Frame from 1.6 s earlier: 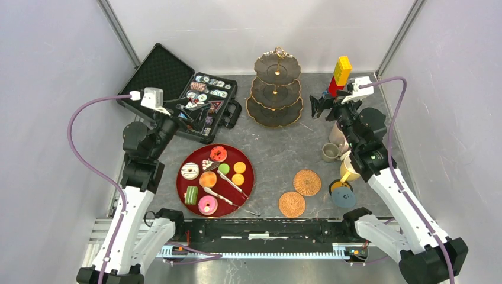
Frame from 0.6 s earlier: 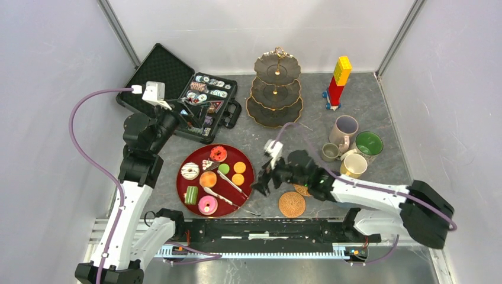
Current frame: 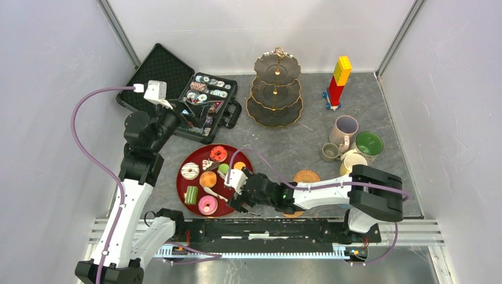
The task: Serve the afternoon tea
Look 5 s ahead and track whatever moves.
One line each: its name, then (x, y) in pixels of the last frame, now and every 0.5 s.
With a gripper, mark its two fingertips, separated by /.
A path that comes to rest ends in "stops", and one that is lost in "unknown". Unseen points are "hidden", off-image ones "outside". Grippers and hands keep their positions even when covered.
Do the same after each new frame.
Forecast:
white-tipped serving tongs: (228, 194) (227, 193) (226, 191) (227, 191) (228, 191) (230, 191) (233, 190) (234, 184) (265, 160) (293, 141) (291, 129)
orange round bun: (208, 180) (208, 180) (208, 180) (209, 180) (211, 180) (212, 180) (213, 179) (216, 172) (249, 143) (284, 125) (285, 114)
robot's right gripper: (232, 204)/(240, 183) (232, 201)/(242, 182) (231, 202)/(241, 184) (230, 201)/(239, 186) (233, 199)/(240, 187) (236, 198)/(242, 188) (239, 198)/(244, 188) (240, 195)/(246, 186) (271, 167)/(279, 161) (292, 151)/(301, 149) (289, 138)/(298, 137)

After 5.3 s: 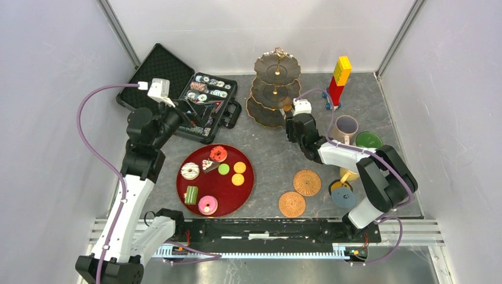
white-tipped serving tongs: (290, 123) (291, 123) (289, 124) (288, 123) (293, 131) (297, 145) (269, 171) (237, 196) (234, 200) (230, 202) (226, 203)
robot's right gripper: (288, 129)/(297, 128) (288, 129)/(298, 127) (286, 132)/(299, 129) (286, 131)/(299, 129) (290, 137)/(302, 134) (296, 159)/(308, 155) (267, 181)/(273, 170) (252, 203)/(252, 190) (250, 205)/(249, 191) (244, 207)/(241, 192) (239, 207)/(237, 192)

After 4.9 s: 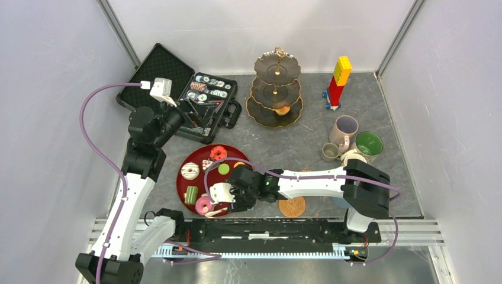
white-tipped serving tongs: (227, 203) (224, 202) (230, 200) (244, 185) (268, 152) (274, 136) (274, 129) stops
pink frosted donut: (205, 206) (204, 204) (209, 199) (226, 180) (253, 138) (264, 121) (266, 115) stops
robot's right gripper: (239, 207)/(237, 192) (238, 203)/(236, 191) (244, 201)/(243, 191) (259, 192)/(261, 182) (278, 159)/(285, 152) (278, 150)/(286, 145) (277, 142)/(285, 139) (277, 139)/(285, 136) stops

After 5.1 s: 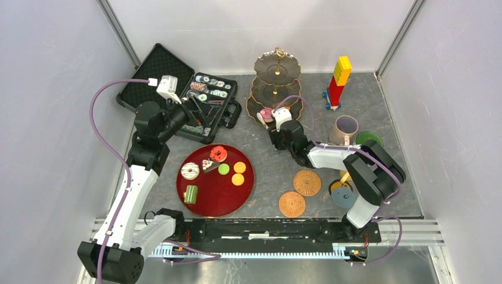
white-tipped serving tongs: (271, 128) (269, 133) (245, 155) (226, 169) (224, 171) (224, 172) (224, 173) (217, 171) (222, 170) (252, 156) (304, 134)
small cake slice: (209, 166) (209, 166) (209, 166) (209, 166) (209, 166) (208, 166) (207, 166) (206, 166) (208, 167) (241, 148) (298, 122)
robot's right gripper: (273, 138)/(285, 133) (268, 145)/(279, 139) (249, 168)/(257, 158) (234, 177)/(238, 164) (242, 182)/(246, 170) (247, 182)/(250, 171) (237, 180)/(241, 169) (231, 180)/(234, 168) (233, 178)/(236, 170) (267, 166)/(272, 159) (304, 145)/(311, 143)

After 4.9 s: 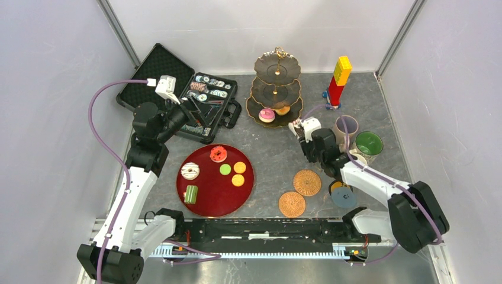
white-tipped serving tongs: (304, 138) (305, 120) (302, 107) (297, 104) (295, 106) (295, 106) (297, 112) (302, 123) (292, 144) (265, 154) (242, 161)
small cake slice: (297, 126) (300, 108) hidden hidden hidden hidden hidden hidden hidden hidden hidden
robot's left gripper: (205, 103)/(221, 104) (205, 103)/(221, 104) (207, 104)/(222, 105) (208, 101)/(223, 103) (208, 101)/(223, 103) (208, 101)/(223, 103) (209, 102)/(223, 103) (209, 102)/(224, 103) (217, 105)/(231, 106) (221, 72)/(237, 75) (212, 83)/(231, 87)
robot's right gripper: (304, 151)/(311, 148) (303, 129)/(310, 127) (298, 117)/(305, 116) (291, 114)/(298, 112) (289, 117)/(297, 114) (289, 117)/(298, 114) (293, 121)/(302, 119) (300, 130)/(308, 128) (296, 157)/(304, 154) (268, 169)/(275, 163) (248, 174)/(255, 167)

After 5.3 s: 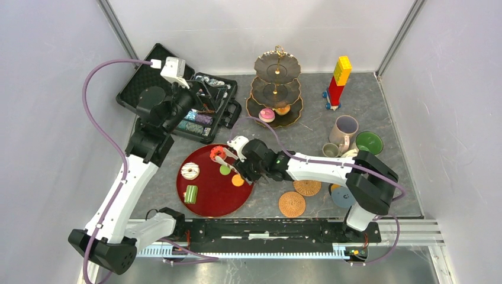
white-tipped serving tongs: (235, 165) (233, 162) (229, 162) (229, 166) (229, 166) (228, 167) (228, 168) (226, 167) (225, 166) (225, 165) (237, 157)
red frosted donut: (219, 154) (219, 154) (219, 154) (219, 154) (218, 154) (218, 154) (217, 155) (216, 155) (215, 155) (215, 154) (226, 145)
robot's left gripper: (204, 82)/(225, 85) (208, 85)/(228, 87) (212, 85)/(231, 88) (215, 85)/(233, 88) (217, 85)/(235, 89) (218, 85)/(236, 89) (220, 85)/(237, 88) (221, 85)/(237, 89) (225, 87)/(240, 90) stops
robot's right gripper: (243, 176)/(250, 168) (240, 172)/(248, 163) (237, 174)/(246, 164) (237, 179)/(247, 169) (235, 179)/(246, 168) (235, 181)/(247, 169) (239, 183)/(247, 174) (236, 181)/(245, 171) (233, 178)/(240, 169) (235, 176)/(241, 169) (248, 170)/(255, 163)

